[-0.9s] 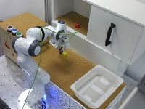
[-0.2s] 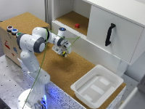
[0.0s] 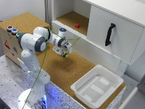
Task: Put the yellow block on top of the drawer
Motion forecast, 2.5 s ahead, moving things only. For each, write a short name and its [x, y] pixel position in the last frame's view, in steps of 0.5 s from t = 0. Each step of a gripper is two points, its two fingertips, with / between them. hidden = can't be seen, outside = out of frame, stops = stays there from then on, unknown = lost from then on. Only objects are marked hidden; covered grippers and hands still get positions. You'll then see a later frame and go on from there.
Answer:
yellow block: [65, 54] [65, 54] [65, 54] [65, 48] [58, 39] [49, 28]
gripper: [67, 54]/[62, 50] [69, 53]/[64, 50] [68, 52]/[65, 51] [68, 47]/[66, 46] [63, 36]/[60, 35] [51, 25]/[48, 25]

